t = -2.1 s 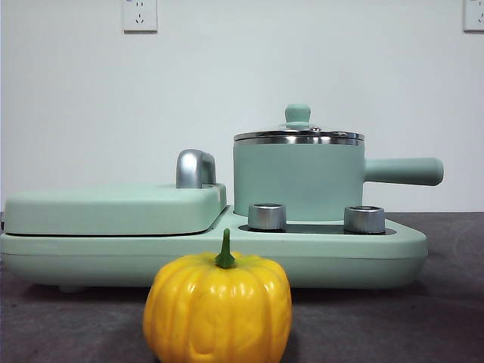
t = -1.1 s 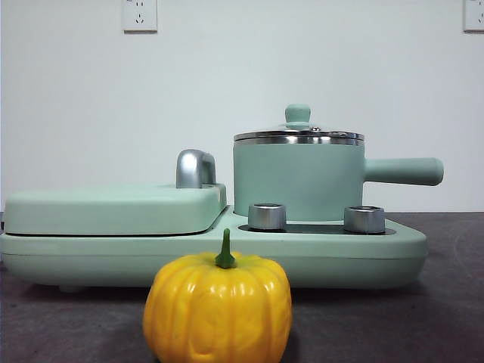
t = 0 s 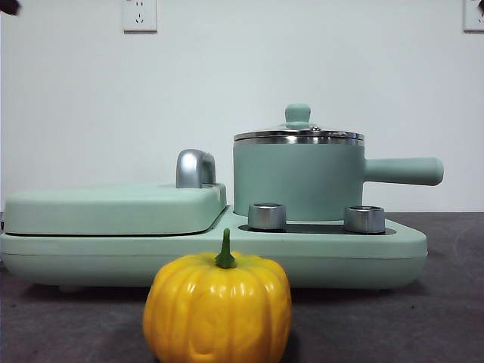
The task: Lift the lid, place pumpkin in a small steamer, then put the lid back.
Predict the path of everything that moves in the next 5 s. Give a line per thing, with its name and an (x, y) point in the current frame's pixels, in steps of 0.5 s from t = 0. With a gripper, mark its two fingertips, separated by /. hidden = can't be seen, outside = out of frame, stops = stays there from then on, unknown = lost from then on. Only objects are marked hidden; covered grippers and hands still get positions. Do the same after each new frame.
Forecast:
glass lid with green knob: (299, 130) (299, 130) (299, 130) (299, 130) (299, 130) (299, 130) (299, 130) (299, 130) (300, 121) (301, 107) (253, 63)
left gripper: (18, 9)/(15, 13) (82, 30)/(76, 35) (123, 20)/(107, 27) (202, 33)/(182, 41) (277, 45)/(250, 56) (312, 74)/(284, 83) (322, 106)/(290, 111) (318, 114)/(298, 117) (316, 103)/(301, 106) (316, 85)/(302, 89) (269, 40)/(254, 45)
right gripper: (479, 9)/(482, 13) (441, 39)/(458, 37) (434, 40)/(458, 34) (432, 36)/(458, 31) stops

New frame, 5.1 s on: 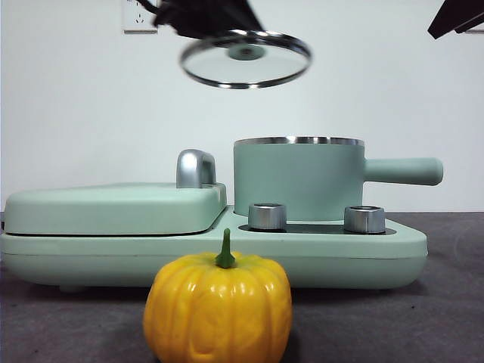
glass lid with green knob: (246, 57) (162, 51) (95, 53) (67, 51) (67, 50) (66, 50) (60, 52) stops
yellow pumpkin: (218, 309) (218, 309) (218, 309) (218, 309) (218, 309) (218, 309) (229, 303) (295, 248) (381, 127) (387, 54) (340, 63)
left gripper: (262, 34)/(247, 39) (180, 21)/(167, 27) (119, 23)/(107, 29) (93, 22)/(82, 28) (93, 20)/(82, 26) (93, 20)/(82, 27) (87, 22)/(76, 28) stops
right gripper: (431, 36)/(457, 31) (413, 30)/(437, 29) (368, 47)/(387, 50) (303, 122)/(321, 121) (250, 228)/(277, 210) (214, 285)/(248, 257) (215, 318)/(253, 282) (276, 239)/(321, 221) (352, 107)/(420, 115) (355, 32)/(428, 49) (314, 52)/(372, 61)

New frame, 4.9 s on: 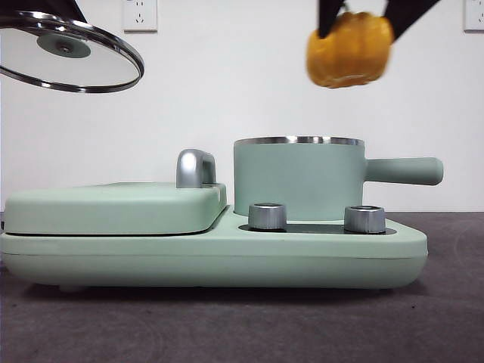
glass lid with green knob: (58, 52) (58, 52) (59, 53) (60, 54) (60, 54) (62, 54) (76, 49) (139, 49) (211, 71) (261, 99) (292, 107)
yellow pumpkin: (350, 48) (301, 121) (297, 150) hidden hidden hidden hidden hidden hidden hidden hidden
left gripper: (86, 23)/(75, 30) (86, 23)/(75, 30) (86, 24)/(75, 30) (87, 25)/(76, 31) (88, 26)/(77, 32) (89, 26)/(78, 32) (102, 20)/(89, 26) (162, 21)/(149, 26) (230, 45)/(216, 50) (277, 75)/(262, 81) (307, 85)/(293, 91)
right gripper: (323, 36)/(383, 47) (278, 115)/(329, 117) (271, 159)/(317, 160) (268, 164)/(314, 168) (266, 112)/(311, 119) (283, 78)/(330, 88) (347, 48)/(396, 60) (407, 59)/(455, 75) (445, 98)/(482, 113) (451, 100)/(482, 115) (451, 100)/(482, 115)

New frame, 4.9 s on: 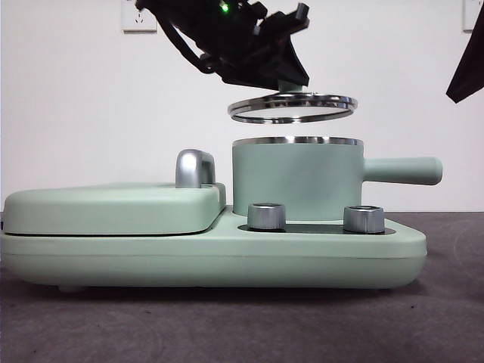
glass lid with green knob: (292, 104) (293, 112) (305, 98) (302, 115) (298, 127) stops
left gripper: (307, 82)/(293, 88) (309, 92)/(294, 97) (320, 75)/(306, 81) (318, 93)/(304, 98) (315, 107)/(301, 111) (315, 113)/(301, 117) (315, 115)/(301, 118) (312, 112)/(292, 116) (272, 81)/(246, 93) (196, 58)/(168, 77) (119, 66)/(87, 85)
right gripper: (451, 100)/(482, 115) (452, 100)/(482, 115) (457, 104)/(482, 119) (459, 106)/(482, 121) (460, 107)/(482, 121) (460, 107)/(482, 121) (460, 107)/(482, 121) (461, 107)/(482, 122) (457, 105)/(482, 119) (442, 98)/(482, 109) (410, 103)/(458, 115)

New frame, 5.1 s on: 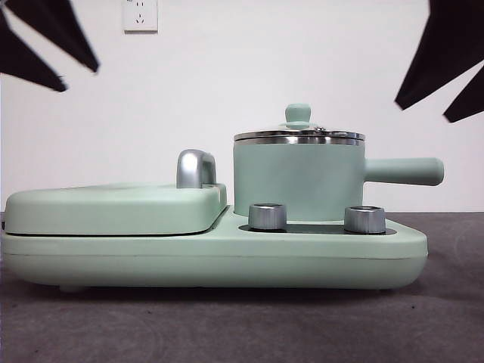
left gripper: (97, 70)/(64, 89) (66, 80)/(38, 96) (55, 85)/(50, 90) (45, 86)/(40, 91) (6, 89)/(2, 96) outside outside outside outside outside outside
right gripper: (399, 106)/(447, 119) (379, 118)/(420, 127) (387, 105)/(394, 108) (382, 99)/(389, 102) (380, 97)/(387, 100) (380, 97)/(387, 100) (380, 97)/(387, 100) (398, 94)/(405, 97) (430, 88)/(436, 91) outside outside

